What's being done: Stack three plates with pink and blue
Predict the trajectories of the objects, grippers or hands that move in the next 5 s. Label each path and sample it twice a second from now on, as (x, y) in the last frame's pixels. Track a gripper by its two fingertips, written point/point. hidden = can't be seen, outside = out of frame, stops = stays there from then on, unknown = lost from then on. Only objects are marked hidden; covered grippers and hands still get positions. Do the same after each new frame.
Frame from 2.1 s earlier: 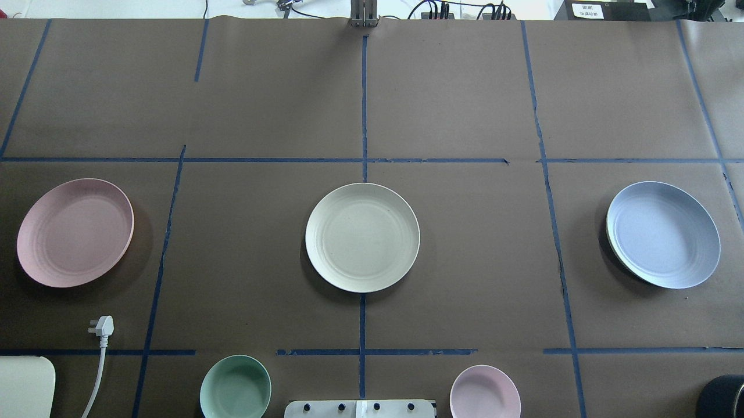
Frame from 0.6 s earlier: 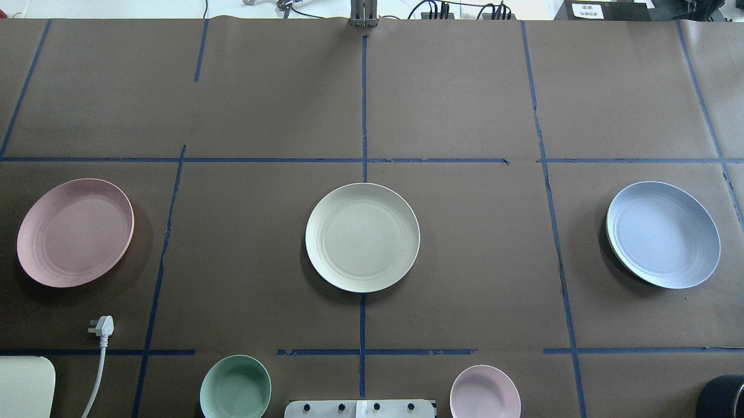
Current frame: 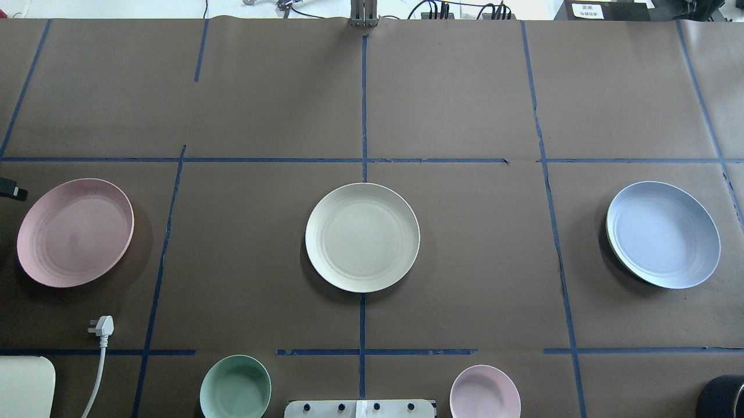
pink plate: (76, 232) (76, 232) (87, 233) (129, 207) (197, 163) (305, 194) (355, 223) (367, 236) stops
left gripper: (27, 194)/(22, 199) (51, 219)/(38, 221) (50, 227)/(42, 230) (79, 206)/(76, 208) (147, 169)/(144, 171) (254, 201)/(251, 204) (304, 222)/(291, 228) (291, 209)/(261, 218) (164, 150)/(121, 151) (46, 114)/(3, 107) outside

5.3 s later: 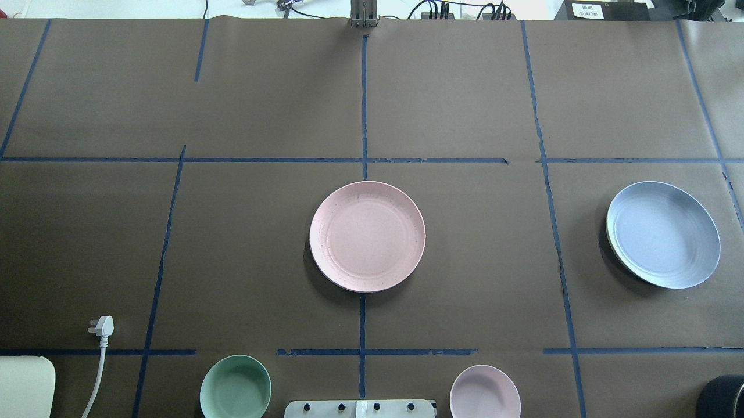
blue plate: (664, 235) (664, 235) (664, 235) (662, 236) (627, 224) (506, 164) (409, 193) (367, 218) (366, 234) stops
right gripper: outside (712, 222)/(718, 225) (696, 231)/(718, 235) (699, 234)/(707, 237) (674, 219)/(677, 221) (554, 169)/(557, 173) (459, 200)/(462, 203) (414, 218)/(424, 223) (419, 214)/(443, 222) (489, 156)/(531, 164) (611, 127)/(659, 125)

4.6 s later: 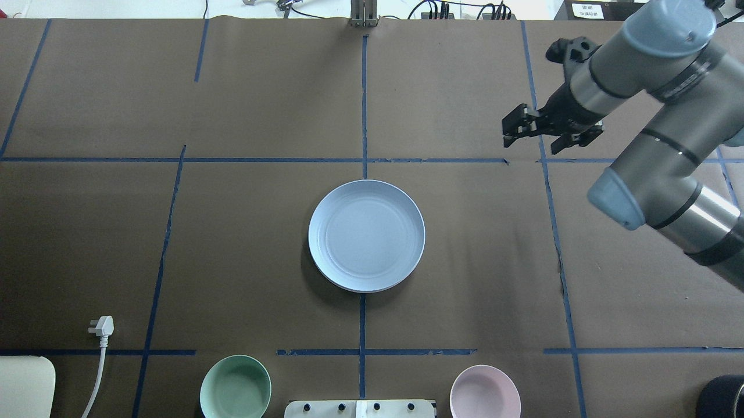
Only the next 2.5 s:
right gripper: (506, 142)/(552, 150) (645, 122)/(693, 117) outside outside outside outside

